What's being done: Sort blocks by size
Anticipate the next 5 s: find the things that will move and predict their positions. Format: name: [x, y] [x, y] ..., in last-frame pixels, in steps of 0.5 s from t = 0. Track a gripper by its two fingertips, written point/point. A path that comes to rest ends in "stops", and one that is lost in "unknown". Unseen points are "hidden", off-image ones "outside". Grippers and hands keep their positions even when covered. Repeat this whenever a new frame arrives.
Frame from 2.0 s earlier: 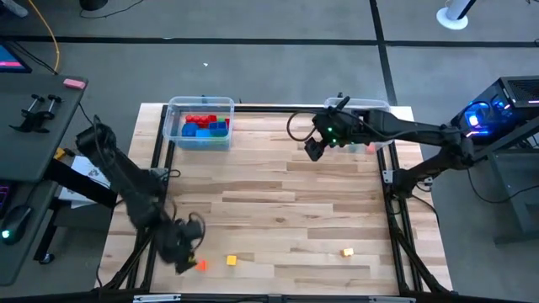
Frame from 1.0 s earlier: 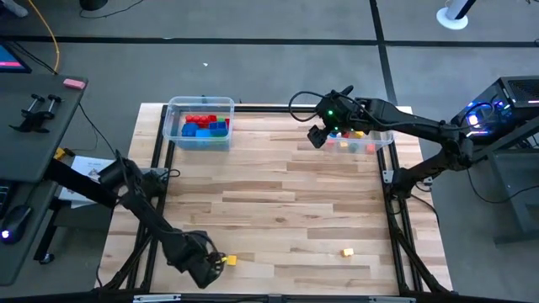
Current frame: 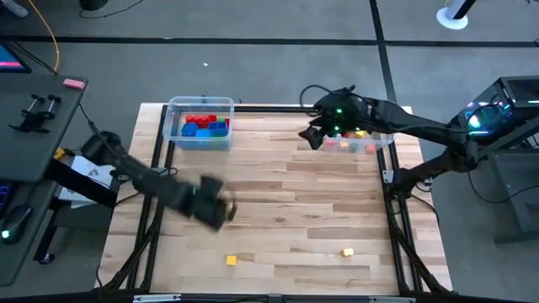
small orange block: hidden [307, 150] hidden hidden hidden hidden hidden [340, 125] stops
robot's left gripper: [220, 202]/[223, 203] [297, 147]/[298, 149] [337, 124]/[338, 127] [341, 111]/[345, 116] [327, 133]/[329, 141] [256, 209]/[260, 215] [224, 254]/[222, 264] [236, 256]/[231, 271] [235, 251]/[232, 269] [233, 253]/[231, 266] [256, 208]/[257, 214]
robot's right gripper: [300, 135]/[310, 125] [299, 115]/[301, 102] [301, 112]/[308, 100] [301, 113]/[308, 101] [301, 120]/[305, 105] [306, 130]/[310, 112] [306, 158]/[307, 141] [301, 187]/[302, 170] [297, 191]/[299, 172] [298, 191]/[299, 172] [297, 173]/[299, 153]

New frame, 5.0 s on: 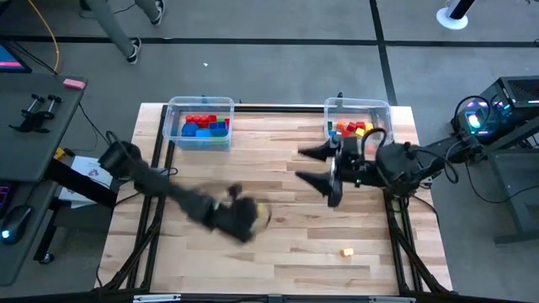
robot's left gripper: [256, 208]/[257, 214] [317, 148]/[320, 152] [336, 113]/[339, 117] [333, 110]/[339, 122] [282, 131]/[285, 141] [259, 147]/[263, 157] [259, 148]/[262, 160] [259, 148]/[262, 161] [259, 145]/[262, 158] [260, 129]/[264, 141] [260, 129]/[264, 140]
robot's right gripper: [297, 173]/[299, 153] [311, 108]/[325, 91] [307, 97]/[321, 82] [310, 95]/[324, 80] [318, 118]/[330, 103] [338, 217]/[342, 200] [352, 267]/[358, 251] [346, 263]/[346, 244] [349, 251]/[348, 245] [339, 169]/[342, 164] [374, 113]/[380, 112]

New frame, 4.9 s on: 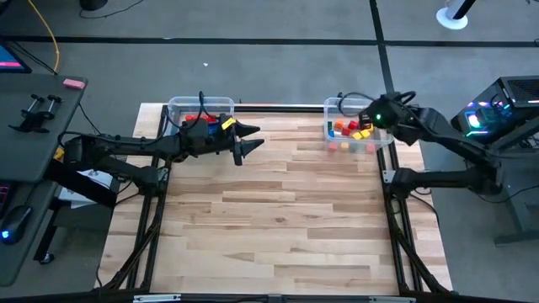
robot's left gripper: [260, 130]/[264, 141] [253, 125]/[257, 136] [245, 119]/[250, 129] [222, 125]/[223, 131] [217, 144]/[217, 144] [221, 150]/[221, 150] [221, 151]/[221, 151] [215, 149]/[215, 149] [214, 157]/[214, 157] stops
robot's right gripper: [377, 110]/[382, 109] [361, 117]/[367, 116] [350, 113]/[362, 111] [343, 102]/[347, 100] [329, 119]/[329, 119] [334, 147]/[334, 147] [340, 172]/[340, 172] [335, 183]/[335, 183] [332, 190]/[332, 190] [339, 180]/[339, 180] [340, 171]/[340, 171]

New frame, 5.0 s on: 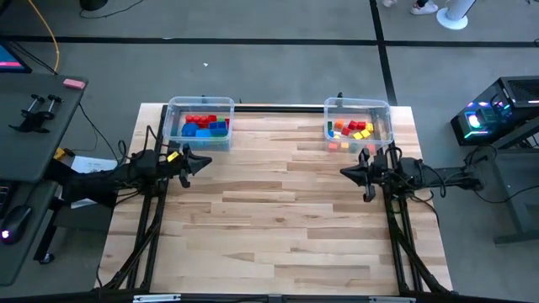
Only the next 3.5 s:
robot's left gripper: [212, 160]/[212, 160] [212, 162]/[212, 162] [212, 181]/[212, 181] stops

